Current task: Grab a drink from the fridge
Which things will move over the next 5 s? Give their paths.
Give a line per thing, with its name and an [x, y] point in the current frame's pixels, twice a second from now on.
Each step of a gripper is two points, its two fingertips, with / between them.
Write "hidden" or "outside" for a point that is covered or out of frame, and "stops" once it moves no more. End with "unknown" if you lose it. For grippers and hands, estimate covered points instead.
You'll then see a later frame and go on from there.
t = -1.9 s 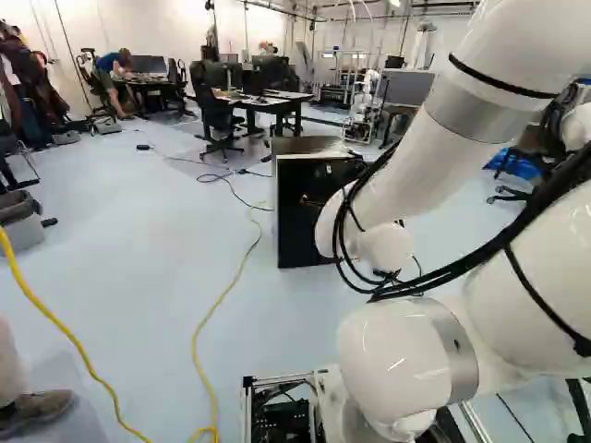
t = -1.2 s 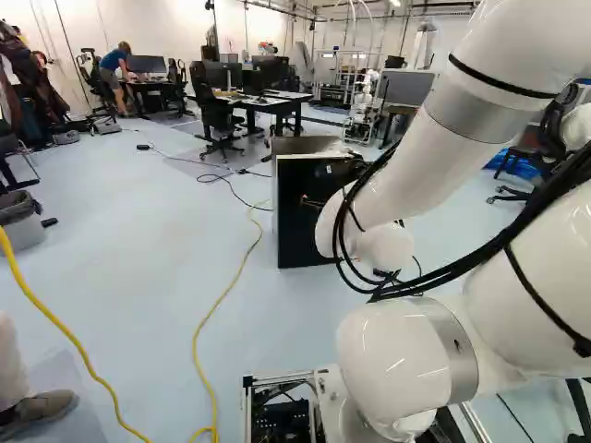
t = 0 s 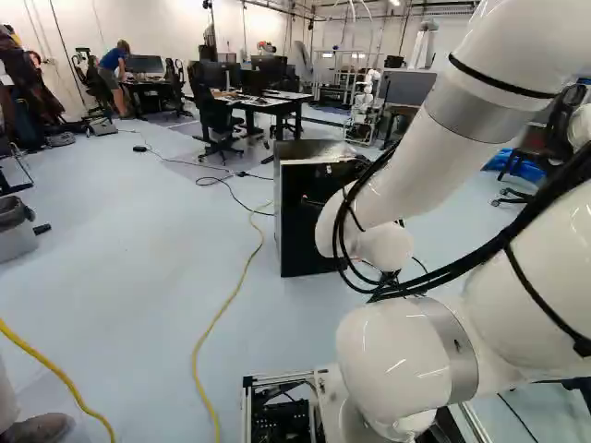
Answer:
black mini fridge door: [320, 216] [326, 220] [331, 223] [338, 227] [344, 231] stops
robot's right gripper: [306, 199]/[346, 197] [306, 199]/[346, 197] [306, 199]/[346, 197] [306, 199]/[346, 197] [306, 199]/[346, 197] [305, 199]/[345, 197] [305, 197]/[345, 197] [300, 191]/[339, 193] [294, 191]/[333, 194] [290, 190]/[327, 194] [286, 189]/[323, 193]

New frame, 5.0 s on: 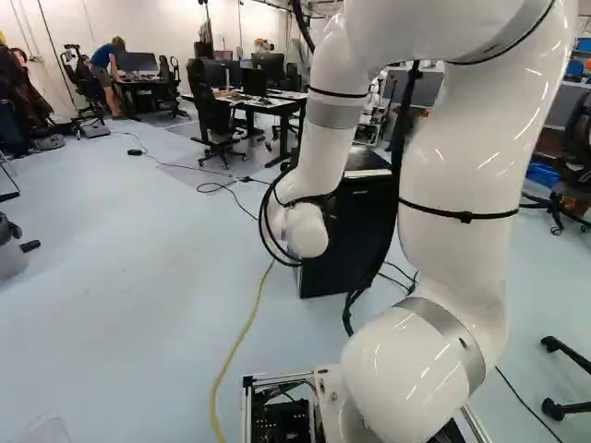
robot's right gripper: [286, 189]/[323, 193] [286, 190]/[321, 196] [287, 191]/[320, 199] [290, 192]/[321, 201] [294, 190]/[324, 201] [294, 188]/[324, 200] [297, 187]/[326, 200] [300, 187]/[329, 200] [303, 187]/[332, 200] [306, 186]/[335, 200] [310, 187]/[338, 200]

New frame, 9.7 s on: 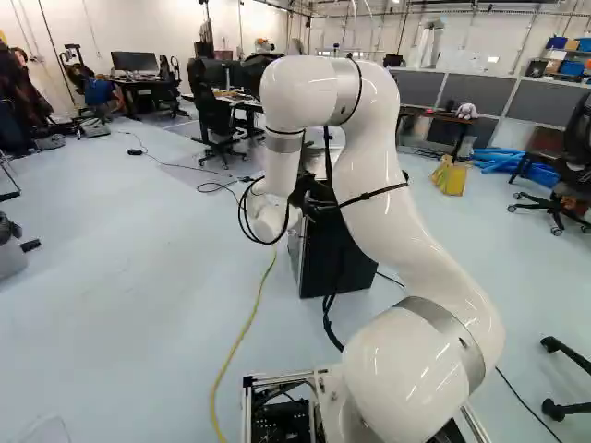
black mini fridge door: [347, 233] [353, 240] [358, 248] [362, 253] [364, 256] [364, 256] [364, 256] [366, 258] [370, 260] [377, 263] [385, 265]
robot's right gripper: [312, 184]/[340, 198] [320, 188]/[349, 202] [325, 196]/[356, 209] [330, 205]/[364, 217] [333, 208]/[369, 221] [337, 210]/[373, 223] [345, 212]/[383, 226] [355, 213]/[395, 228] [366, 217]/[407, 233] [378, 222]/[419, 240] [394, 226]/[434, 248]

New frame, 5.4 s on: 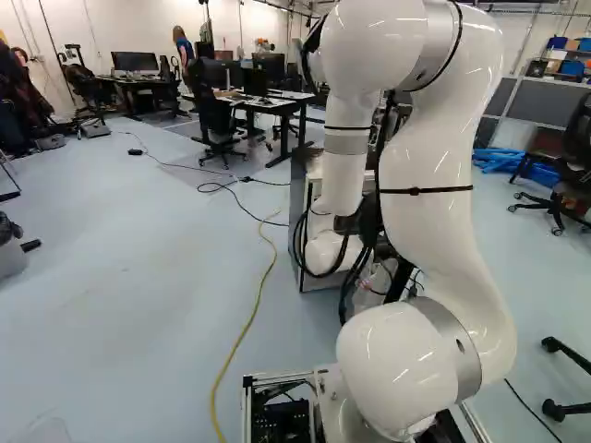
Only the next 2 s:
black mini fridge door: [393, 267] [405, 268] [415, 266] [424, 265] [431, 264]
robot's right gripper: [408, 229]/[448, 254] [429, 234]/[466, 264] [450, 238]/[483, 272] [468, 239]/[496, 275] [485, 236]/[506, 273]

